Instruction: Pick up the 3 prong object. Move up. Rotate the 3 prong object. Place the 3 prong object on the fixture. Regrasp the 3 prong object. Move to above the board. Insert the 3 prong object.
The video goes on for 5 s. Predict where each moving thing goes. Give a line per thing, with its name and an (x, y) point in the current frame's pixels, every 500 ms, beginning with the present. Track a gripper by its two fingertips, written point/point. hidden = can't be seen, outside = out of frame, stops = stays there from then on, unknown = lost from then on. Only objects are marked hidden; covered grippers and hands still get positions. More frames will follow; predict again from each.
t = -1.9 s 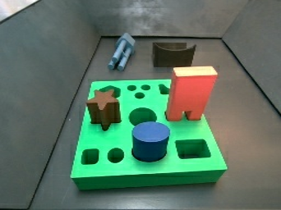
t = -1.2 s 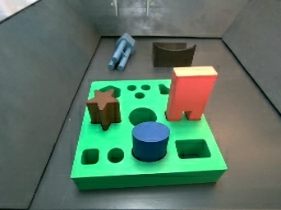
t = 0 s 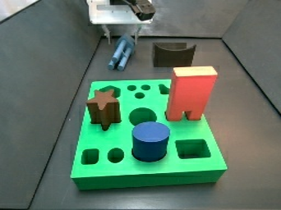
blue three-prong object: (122, 51) (122, 51) (119, 51) (120, 51) (121, 47) (121, 40) (121, 32) (120, 26) (116, 23) (112, 22) (110, 21)
gripper: (136, 44)/(113, 44) (134, 50)/(112, 50) (127, 51)/(118, 51) (130, 51)/(120, 50) (131, 51)/(121, 50) (131, 40)/(121, 40) (132, 35)/(122, 35) (133, 25)/(122, 25) (131, 26)/(122, 25) (130, 27)/(124, 24) (128, 27)/(125, 24)

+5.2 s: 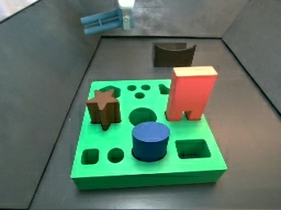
blue three-prong object: (109, 21) (113, 19) (116, 17) (120, 16) (124, 16) (126, 16) (125, 23) (125, 33) (125, 40) (125, 42) (127, 44)
gripper: (128, 27)/(126, 24) (126, 27)/(128, 24) (124, 27)/(130, 24) (122, 27)/(131, 24) (121, 26)/(132, 25) (121, 26)/(132, 25) (121, 32)/(132, 32) (121, 43)/(132, 42) (121, 48)/(132, 48) (121, 51)/(132, 50) (115, 48)/(139, 46)

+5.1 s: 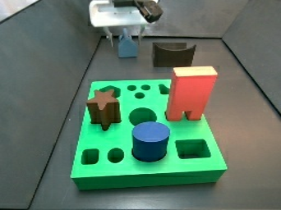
gripper: (115, 46)/(139, 44) (115, 36)/(139, 35) (114, 31)/(138, 28) (116, 36)/(137, 30) (119, 37)/(134, 29) (122, 37)/(130, 29) (127, 37)/(126, 29) (131, 37)/(122, 29) (135, 36)/(119, 30) (137, 34)/(116, 31) (139, 33)/(114, 33)

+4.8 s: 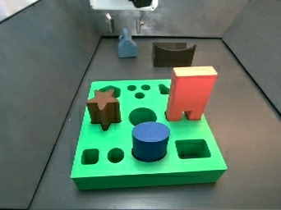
gripper: (138, 33)/(115, 32) (139, 33)/(114, 34) (138, 41)/(114, 42) (138, 48)/(115, 49) (138, 52)/(115, 53) stops

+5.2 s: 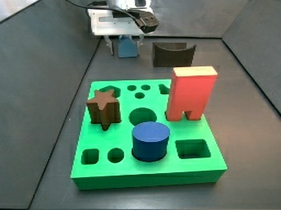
blue three-prong object: (127, 45) (125, 43) (125, 35) (125, 27) (125, 17) (124, 8) (124, 3) hidden (137, 2) (147, 2) (157, 3)
gripper: (138, 54)/(115, 54) (132, 52)/(122, 53) (132, 43)/(121, 43) (132, 35)/(121, 36) (133, 25)/(121, 25) (132, 16)/(121, 16) (132, 5)/(120, 5) (136, 5)/(124, 6) (144, 10)/(131, 11) (151, 13)/(138, 14) (165, 11)/(151, 12)

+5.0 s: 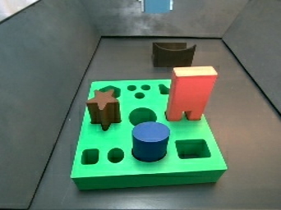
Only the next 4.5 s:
blue three-prong object: (157, 3) (167, 5) (176, 7) (178, 11) (176, 26) (176, 35) (176, 41) stops
gripper: (165, 11)/(151, 12) (182, 10)/(167, 11) (189, 10)/(174, 9) (189, 9)/(174, 9) (185, 32)/(171, 32) (183, 49)/(170, 48) (189, 49)/(164, 49) (195, 34)/(165, 33) (201, 10)/(168, 9) outside

